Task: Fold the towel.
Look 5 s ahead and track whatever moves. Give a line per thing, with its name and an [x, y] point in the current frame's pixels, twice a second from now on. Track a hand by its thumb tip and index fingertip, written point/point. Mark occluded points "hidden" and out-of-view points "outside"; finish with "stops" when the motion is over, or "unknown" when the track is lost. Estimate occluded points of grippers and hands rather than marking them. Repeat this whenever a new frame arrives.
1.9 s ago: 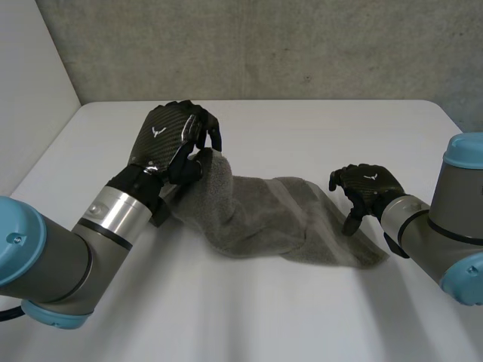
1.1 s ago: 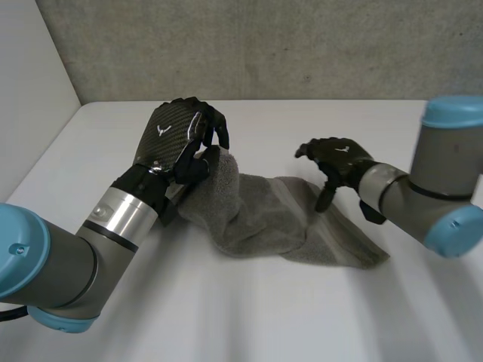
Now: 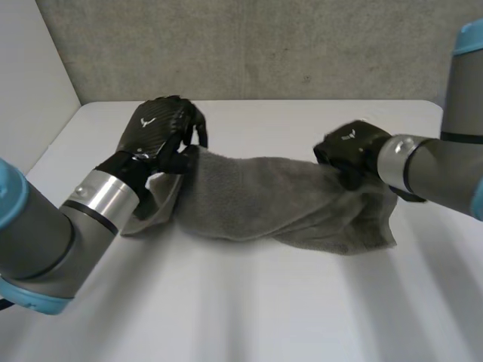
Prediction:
grey towel: [264, 203] [275, 197] [238, 113] [279, 187] [308, 189] [308, 192] [308, 192] [308, 191] [279, 136] [251, 81] [223, 26]
left robot hand: [190, 161]/[204, 148] [157, 182]/[164, 173] outside [174, 201]/[183, 194] [168, 187]/[177, 164] [175, 201]/[182, 185] [176, 194]/[182, 178] [176, 181]/[180, 167] [140, 129]/[145, 116] [105, 76]/[110, 65] [69, 24]/[75, 14]
right robot hand: [343, 181]/[321, 162] [361, 158]/[337, 138] [352, 47]/[338, 24] [349, 195]/[332, 178] [424, 181]/[411, 164] [428, 193]/[416, 180] [426, 195]/[414, 183] [425, 192]/[412, 179] [402, 142]/[389, 126] [380, 92]/[367, 72] [358, 41]/[344, 19]

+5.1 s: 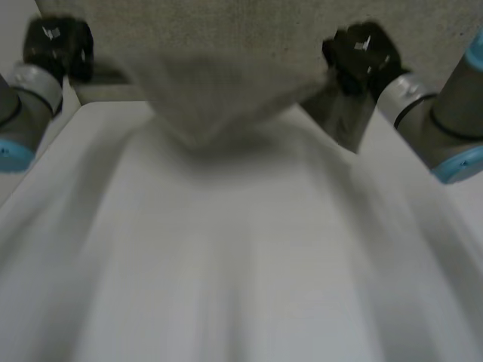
grey towel: [225, 96] [238, 172] [257, 215] stops
left robot hand: [87, 76]/[90, 63] [108, 179]/[115, 166] [110, 205]/[115, 195] [110, 204]/[115, 194] [109, 202]/[114, 192] stops
right robot hand: [344, 87]/[330, 64] [346, 162]/[330, 145] [375, 223]/[360, 211] [356, 222]/[329, 196] [352, 227]/[320, 197] [357, 237]/[326, 209] [361, 239]/[332, 212] [364, 231]/[334, 204] [361, 235]/[332, 210] [361, 234]/[334, 213] [362, 226]/[338, 208]

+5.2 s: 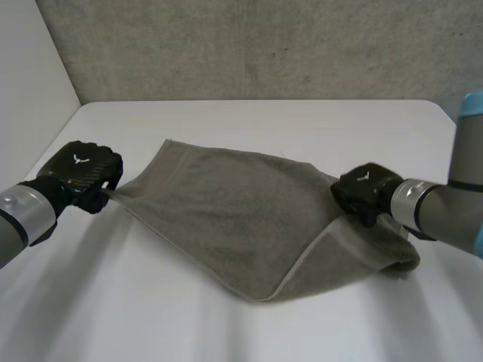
grey towel: [259, 218] [260, 222] [260, 222] [260, 222] [260, 222] [260, 222] [260, 223] [260, 223] [255, 218] [251, 177] [256, 92]
left robot hand: [106, 198]/[111, 189] [103, 198]/[107, 189] [103, 199]/[107, 190] [103, 199]/[108, 190] [103, 199]/[108, 190] [99, 196]/[104, 187] [96, 196]/[101, 187] [93, 195]/[97, 186] [86, 189]/[91, 180] [86, 145]/[91, 135] [95, 51]/[101, 38]
right robot hand: [362, 222]/[340, 207] [355, 251]/[328, 238] [354, 258]/[326, 241] [353, 266]/[323, 244] [352, 273]/[320, 247] [351, 260]/[330, 245] [346, 277]/[315, 257] [333, 300]/[300, 280] [331, 283]/[305, 267] [336, 249]/[311, 233] outside

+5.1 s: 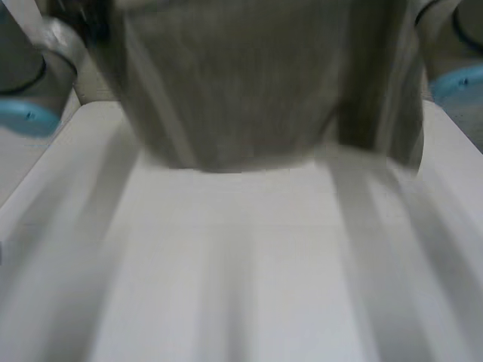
grey towel: [257, 75] [258, 78] [249, 152] [243, 159] [240, 158] [234, 153] [232, 168] [238, 173] [222, 72] [218, 127] [225, 140]
left robot hand: [97, 32]/[103, 19] outside [112, 159]/[115, 147] [87, 161]/[90, 150] [78, 156]/[82, 144] [58, 141]/[65, 128] [41, 136]/[48, 121] [98, 166]/[105, 155] outside [67, 113]/[73, 101] [38, 118]/[45, 104]
right robot hand: outside outside [338, 188]/[322, 172] [347, 204]/[332, 184] [365, 200]/[353, 178] [397, 162]/[383, 143] [421, 149]/[398, 133] [394, 202]/[373, 188] outside [352, 119]/[334, 100] [411, 123]/[391, 98]

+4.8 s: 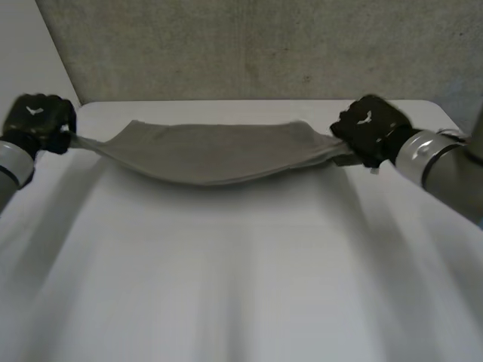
grey towel: [223, 150] [230, 164] [236, 200] [236, 212] [233, 212] [232, 212] [257, 213] [287, 213] [320, 220] [278, 222] [280, 224]
left robot hand: [68, 143]/[73, 132] [37, 125]/[44, 112] [70, 152]/[77, 141] [95, 171]/[101, 156] [99, 176]/[104, 154] [89, 181]/[95, 155] [91, 188]/[98, 160] [97, 195]/[105, 166] [99, 195]/[108, 165] [107, 195]/[118, 164] [207, 225]/[225, 194]
right robot hand: [355, 153]/[336, 135] [426, 146]/[405, 124] [408, 183]/[386, 165] [382, 197]/[359, 173] [372, 196]/[345, 162] [384, 193]/[355, 142] [410, 202]/[387, 164] [439, 215]/[423, 196] [402, 172]/[385, 148] [217, 241]/[194, 211] [306, 241]/[273, 191]

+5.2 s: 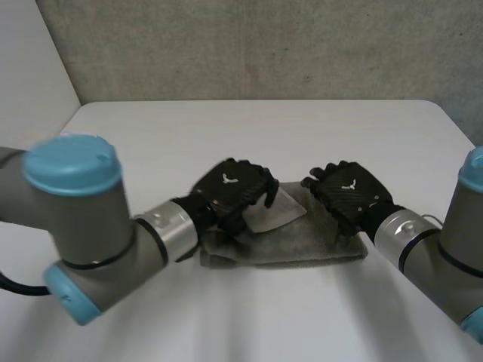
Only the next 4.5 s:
grey towel: [281, 225] [271, 224] [266, 223] [266, 223] [265, 220] [264, 221] [243, 223] [227, 226] stops
left robot hand: [248, 237]/[268, 206] [206, 226]/[218, 200] [181, 220]/[189, 194] [199, 224]/[209, 198] [209, 192]/[218, 167] [195, 202]/[203, 173] [166, 181]/[171, 149] [159, 167]/[162, 130] [185, 213]/[189, 169] [190, 249]/[198, 196]
right robot hand: [342, 241]/[305, 183] [350, 261]/[316, 200] [355, 270]/[326, 212] [355, 268]/[328, 213] [355, 265]/[328, 216] [357, 253]/[336, 222] [259, 247]/[236, 223] [208, 233]/[179, 191] [253, 229]/[229, 162] [266, 240]/[252, 178]

